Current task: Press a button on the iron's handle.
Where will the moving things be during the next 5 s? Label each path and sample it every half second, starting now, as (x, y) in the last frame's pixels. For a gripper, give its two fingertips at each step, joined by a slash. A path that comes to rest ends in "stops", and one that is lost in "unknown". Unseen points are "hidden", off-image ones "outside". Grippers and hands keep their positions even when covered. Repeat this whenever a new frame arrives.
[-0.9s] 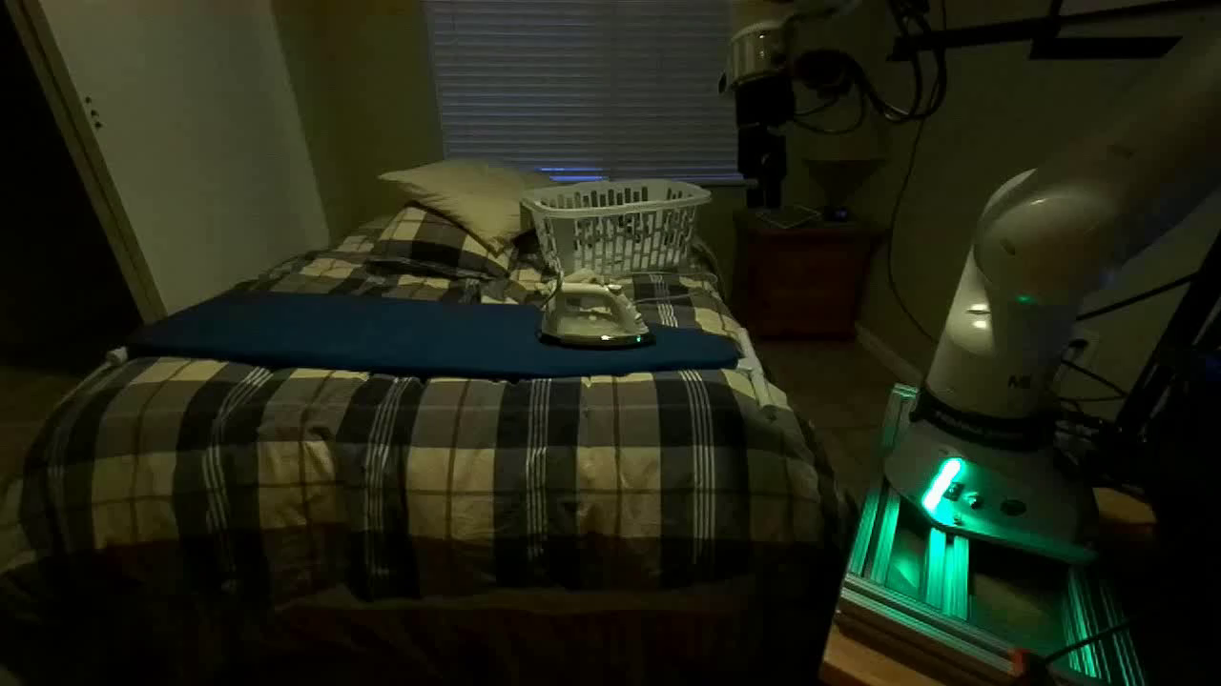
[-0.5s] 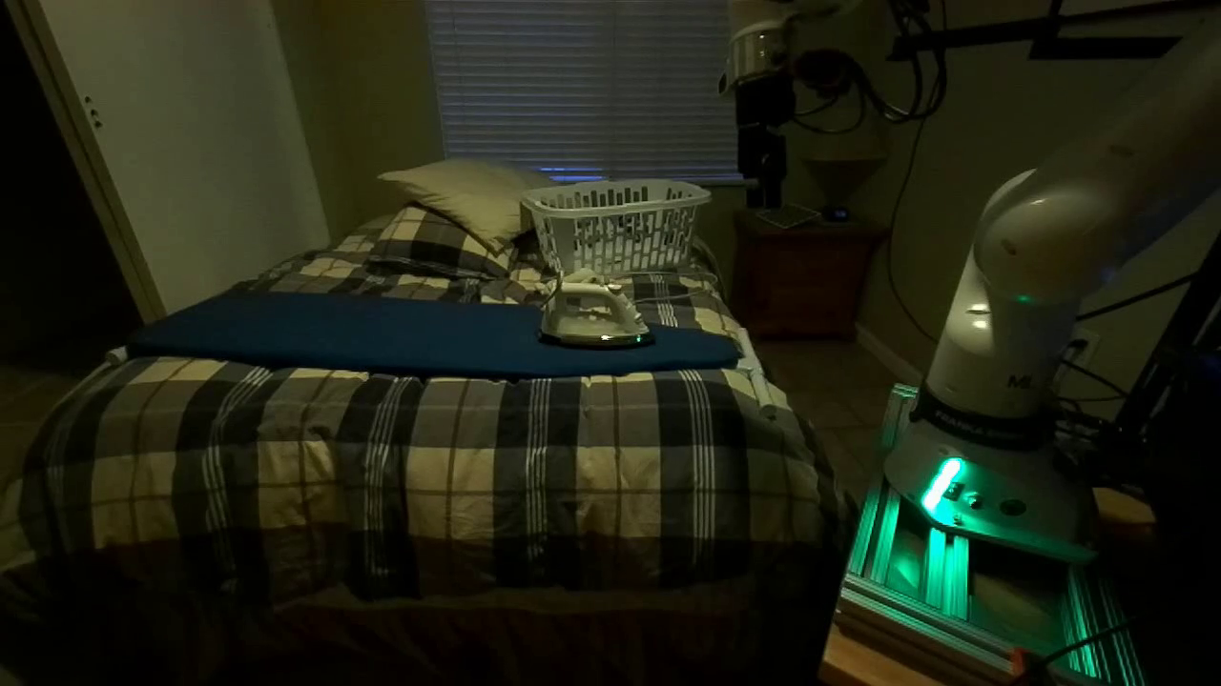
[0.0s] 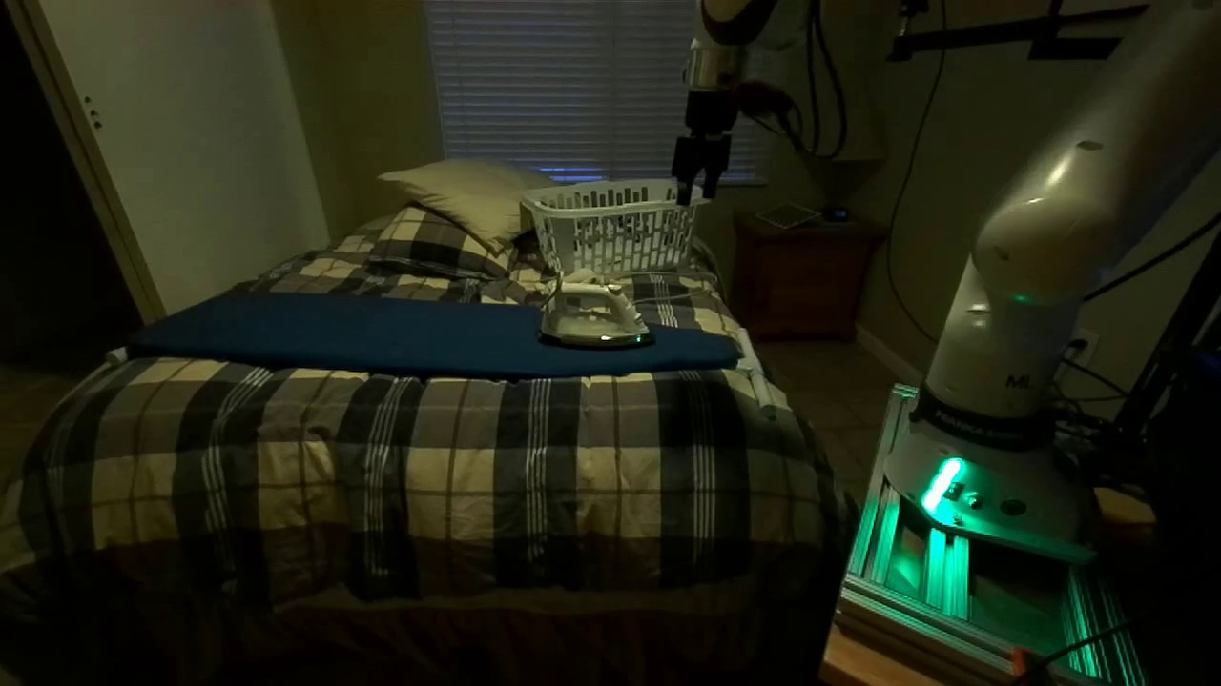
gripper: (710, 198)/(687, 205) (657, 201)/(630, 213) (655, 203)/(627, 215) (637, 229)/(614, 240) (621, 247)/(614, 251) (628, 255)/(626, 256) (618, 270)/(616, 271) (614, 279)/(612, 280) stops

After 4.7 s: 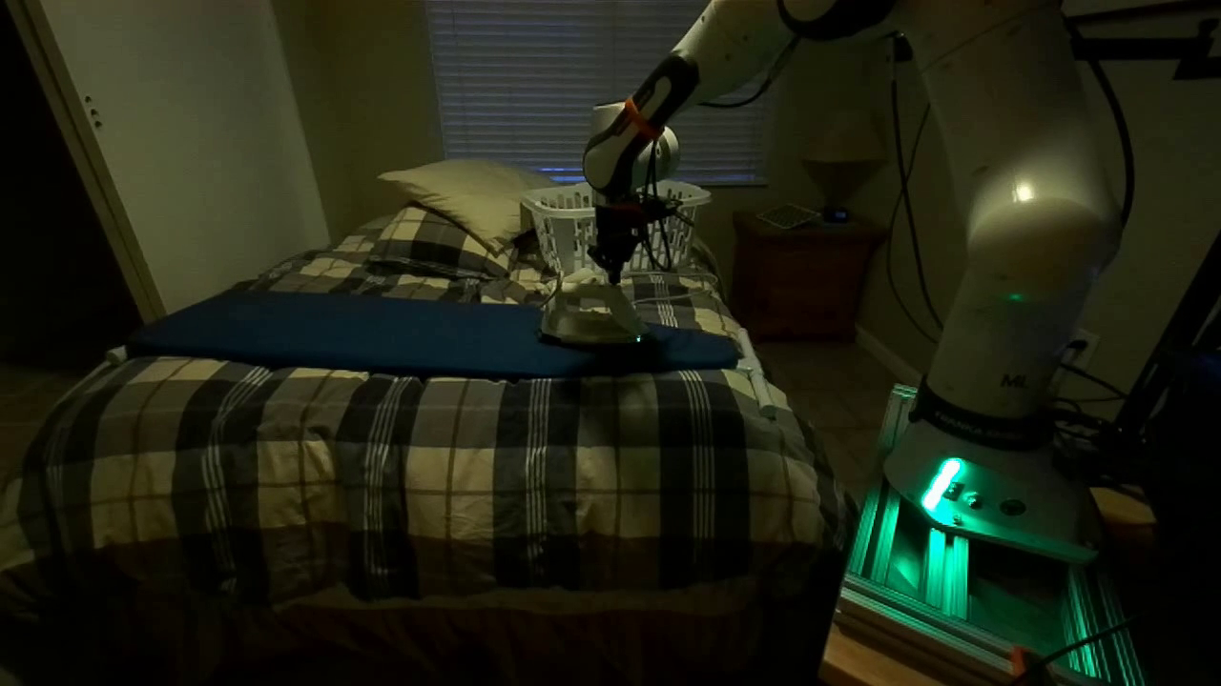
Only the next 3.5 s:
gripper: (617, 281)/(614, 281) (617, 282)/(614, 284) (616, 286)/(614, 288) (616, 287)/(614, 288) (619, 283)/(617, 284) (624, 274)/(621, 276) (634, 245)/(617, 254) (649, 210)/(620, 223)

